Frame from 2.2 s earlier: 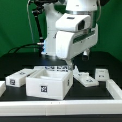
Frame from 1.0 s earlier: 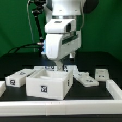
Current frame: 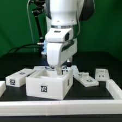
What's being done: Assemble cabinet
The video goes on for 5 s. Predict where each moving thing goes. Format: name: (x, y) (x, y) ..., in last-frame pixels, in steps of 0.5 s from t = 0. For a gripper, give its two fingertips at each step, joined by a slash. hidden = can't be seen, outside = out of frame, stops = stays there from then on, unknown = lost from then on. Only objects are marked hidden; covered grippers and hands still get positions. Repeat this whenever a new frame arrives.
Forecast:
white open cabinet body: (50, 83) (50, 83) (50, 83) (49, 83) (50, 84) (52, 85) (58, 88) (69, 89) (82, 90) (92, 91) (95, 91)
gripper: (60, 75)/(68, 67) (59, 80)/(67, 72) (61, 77)/(64, 74) (62, 76)/(63, 75) (62, 76)/(62, 75) (62, 76)/(63, 76) (66, 79)/(66, 79) (68, 80)/(68, 80) (83, 81)/(83, 80) (96, 82)/(96, 82) (95, 80)/(94, 77)

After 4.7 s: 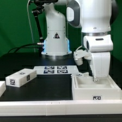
white cabinet door with handle: (102, 75) (102, 75) (102, 75) (102, 75) (102, 75) (102, 75) (102, 75) (102, 75) (100, 69) (97, 66) (96, 68)
gripper: (96, 82)/(96, 81) (95, 77)/(93, 73) (97, 68)/(98, 63) (97, 68)/(98, 62) (102, 69)/(102, 63) (103, 75)/(103, 69) (102, 76)/(102, 71) (102, 73)/(102, 73) (100, 69)/(100, 68) (96, 64)/(96, 63) (95, 66)/(95, 65)

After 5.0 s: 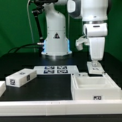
white cabinet door with handle: (96, 68) (95, 68) (95, 68) (94, 69) (94, 69) (94, 69) (95, 70) (96, 72) (98, 73) (100, 78) (102, 81)
gripper: (95, 66)/(95, 65) (94, 66)/(94, 65) (94, 66)/(94, 65) (93, 67)/(93, 66) (93, 67)/(93, 66) (94, 67)/(94, 66) (95, 67)/(95, 67) (95, 68)/(94, 68) (97, 71)/(96, 70) (99, 75)/(98, 74) (101, 79)/(100, 78)

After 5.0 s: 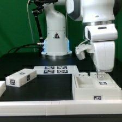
white cabinet door with handle: (84, 79) (84, 79) (84, 79) (84, 79) (84, 79) (84, 79) (84, 79) (84, 79) (84, 79) (84, 79) (82, 77)
gripper: (101, 79)/(100, 78) (102, 80)/(101, 79) (100, 74)/(97, 68) (95, 61)/(91, 55) (92, 63)/(85, 57) (87, 66)/(79, 60) (87, 71)/(79, 64) (87, 76)/(79, 68) (89, 79)/(81, 71) (86, 78)/(82, 74) (83, 77)/(82, 76)

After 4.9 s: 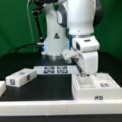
white cabinet door with handle: (83, 79) (80, 71) (78, 68) (78, 68) (78, 69) (79, 70) (79, 69) (80, 69) (80, 69) (79, 70) (80, 70)
gripper: (83, 77)/(82, 76) (81, 70)/(80, 70) (78, 64)/(77, 63) (78, 65)/(78, 64) (78, 65)/(78, 65) (79, 67)/(78, 66) (79, 67)/(79, 66) (80, 65)/(80, 65) (82, 65)/(82, 65) (78, 67)/(78, 66) (80, 66)/(80, 66)

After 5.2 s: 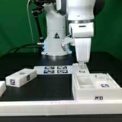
gripper: (81, 67)/(81, 66) (80, 67)/(80, 66) (80, 67)/(80, 66) (80, 65)/(80, 64) (80, 66)/(80, 65) (81, 66)/(81, 66) (82, 66)/(82, 66) (81, 67)/(81, 66) (82, 67)/(82, 66) (81, 68)/(81, 67) (82, 70)/(81, 69)

